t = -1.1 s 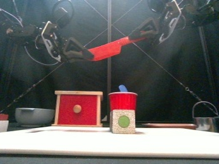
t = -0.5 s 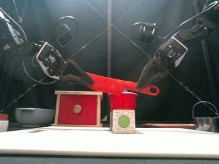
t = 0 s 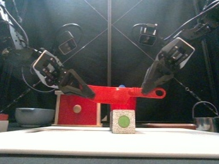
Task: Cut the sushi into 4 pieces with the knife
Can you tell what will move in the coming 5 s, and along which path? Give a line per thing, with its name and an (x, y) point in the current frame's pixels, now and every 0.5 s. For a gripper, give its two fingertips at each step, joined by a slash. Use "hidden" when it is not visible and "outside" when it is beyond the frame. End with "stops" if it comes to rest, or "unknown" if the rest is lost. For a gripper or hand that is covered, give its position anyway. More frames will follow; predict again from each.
red plastic knife: (121, 94) (124, 101) (125, 109) (126, 119) (126, 108) (127, 96) (129, 104) (130, 112) (130, 108) (130, 104) (132, 91)
robot's left gripper: (87, 87)/(87, 87) (87, 97)/(87, 97) (88, 107)/(87, 107) (87, 120)/(86, 120) (92, 105)/(92, 105) (89, 88)/(89, 87) (88, 101)/(87, 100) (87, 115)/(86, 114) (90, 122)/(89, 122) (93, 106)/(92, 105) (87, 83)/(86, 82)
robot's right gripper: (145, 84)/(144, 84) (147, 90)/(146, 91) (149, 97)/(149, 97) (150, 106)/(149, 107) (147, 101)/(147, 101) (154, 81)/(153, 82) (157, 90)/(157, 91) (161, 103)/(160, 103) (160, 109)/(159, 110) (154, 93)/(153, 94) (164, 72)/(163, 73)

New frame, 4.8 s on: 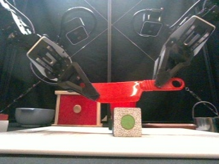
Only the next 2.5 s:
red plastic knife: (131, 90) (134, 93) (137, 102) (141, 120) (136, 119) (131, 118)
robot's left gripper: (90, 85)/(89, 84) (84, 87)/(83, 86) (83, 101)/(81, 100) (79, 129)/(77, 129) (86, 129)/(85, 129) (88, 116)/(87, 115)
robot's right gripper: (159, 75)/(159, 76) (167, 79)/(166, 80) (170, 93)/(169, 94) (175, 109)/(174, 109) (163, 109)/(162, 109) (159, 104)/(158, 105)

